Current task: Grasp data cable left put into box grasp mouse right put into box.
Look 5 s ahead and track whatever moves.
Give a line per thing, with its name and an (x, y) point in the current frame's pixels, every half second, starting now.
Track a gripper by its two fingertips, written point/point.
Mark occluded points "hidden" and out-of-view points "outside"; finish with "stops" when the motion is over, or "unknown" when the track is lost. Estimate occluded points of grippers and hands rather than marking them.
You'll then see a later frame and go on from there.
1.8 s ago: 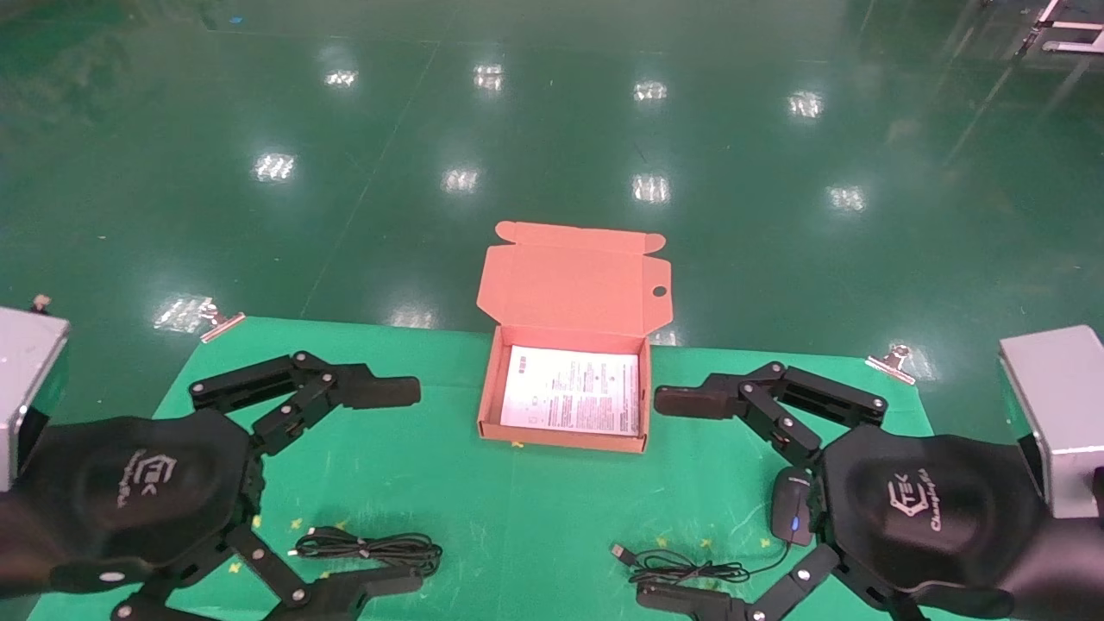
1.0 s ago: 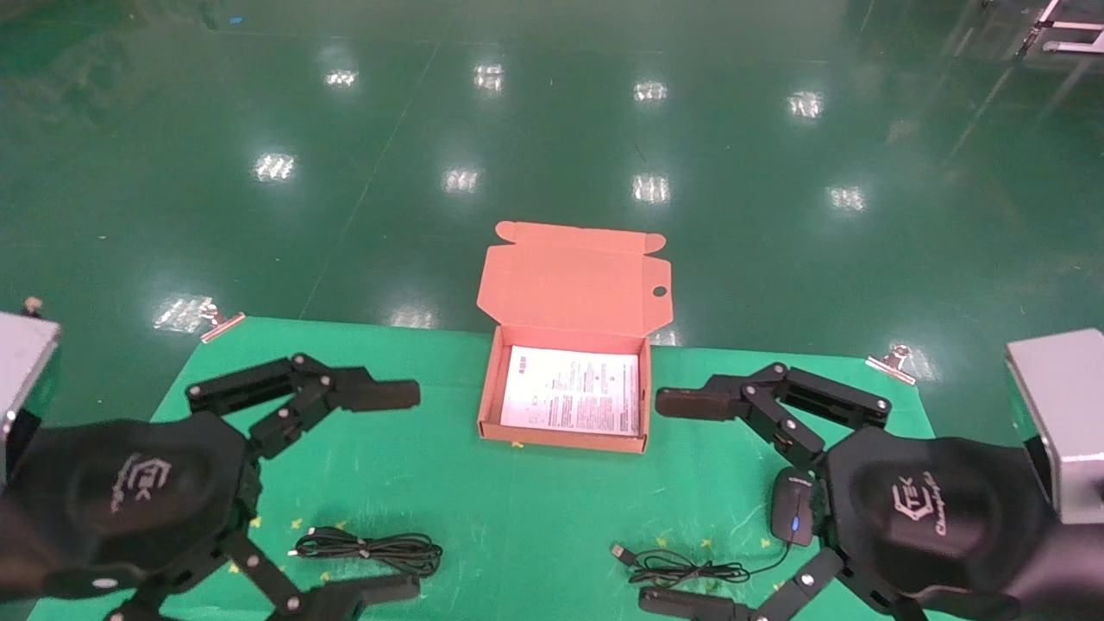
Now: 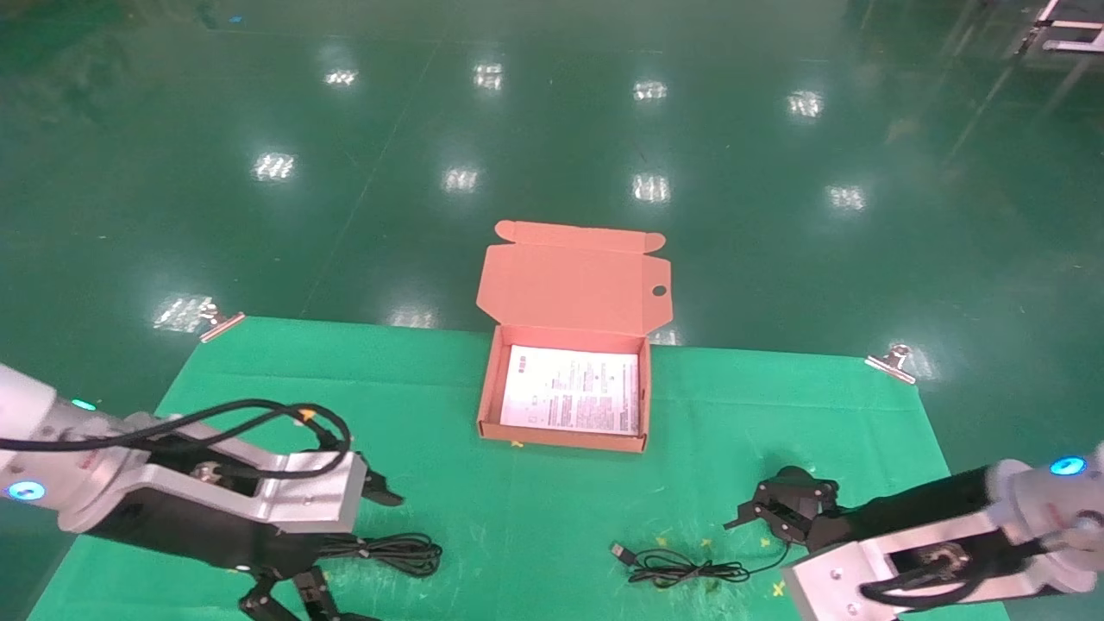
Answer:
coiled black data cable: (369, 550) (369, 550) (369, 550) (369, 550) (369, 550) (369, 550) (368, 551) (367, 551) (378, 504) (403, 388) (428, 272)
black wired mouse: (794, 505) (794, 505) (794, 505) (794, 505) (794, 505) (794, 505) (794, 505) (794, 505) (765, 462) (692, 352) (620, 243)
robot's left gripper: (365, 618)/(388, 524) (349, 601)/(370, 519) (356, 606)/(367, 529) (357, 601)/(364, 530) (354, 596)/(358, 529) (357, 589)/(361, 536) (362, 576)/(363, 551) (364, 563)/(365, 554) (373, 483)/(375, 474) (398, 368)/(399, 359) (414, 280)/(414, 271)
robot's right gripper: outside/(738, 545) outside/(750, 539) outside/(728, 548) (734, 614)/(708, 542) (730, 605)/(707, 537) (726, 600)/(706, 542) (717, 586)/(707, 556) (716, 565)/(713, 556) (758, 400)/(758, 396) (710, 223)/(711, 218) (628, 120)/(628, 115)

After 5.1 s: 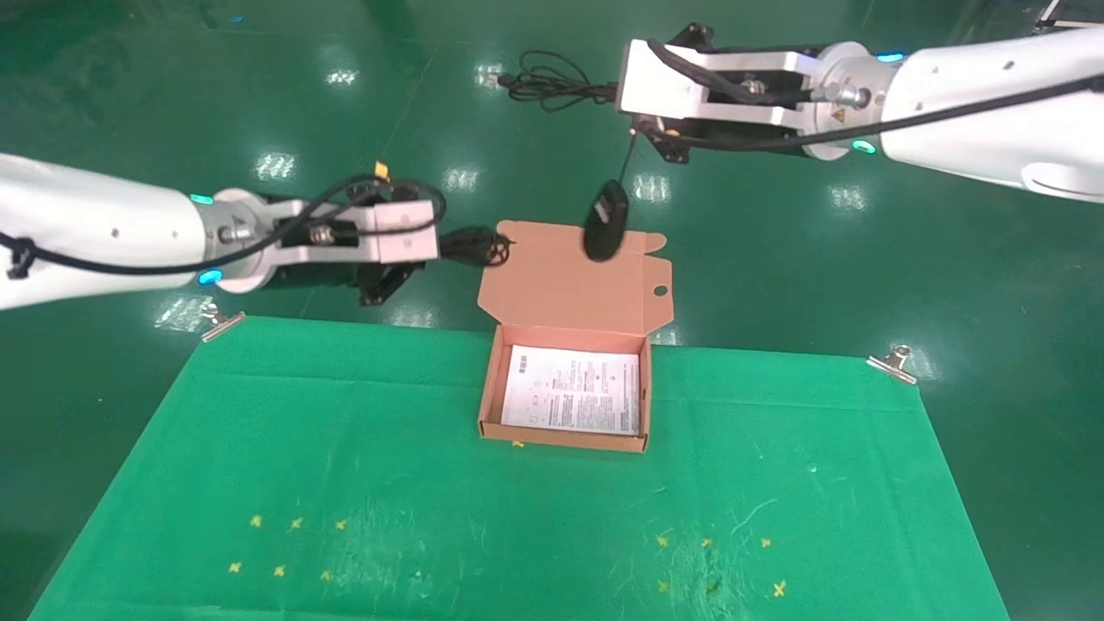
coiled black data cable: (433, 248) (391, 265) (348, 281) (337, 289) (336, 290) (336, 290) (345, 294) (424, 320) (510, 344) (558, 363) (567, 377)
black wired mouse: (605, 221) (593, 254) (580, 287) (564, 329) (544, 368) (544, 394) (549, 409) (555, 413) stops
robot's left gripper: (415, 268)/(415, 259) (389, 266)/(388, 256) (326, 301)/(326, 292) (320, 304)/(320, 295) (320, 304)/(320, 295) (320, 304)/(320, 295) (324, 308)/(324, 299) (412, 337)/(411, 328) (510, 353)/(510, 346) (547, 371)/(547, 364) (555, 378)/(555, 370)
robot's right gripper: (617, 109)/(617, 104) (595, 130)/(595, 125) (558, 213)/(558, 209) (538, 263)/(538, 259) (520, 300)/(521, 296) (553, 339)/(554, 335) (568, 361)/(569, 357) (604, 350)/(608, 335) (705, 330)/(717, 285) (760, 325)/(781, 259) (771, 320)/(795, 247)

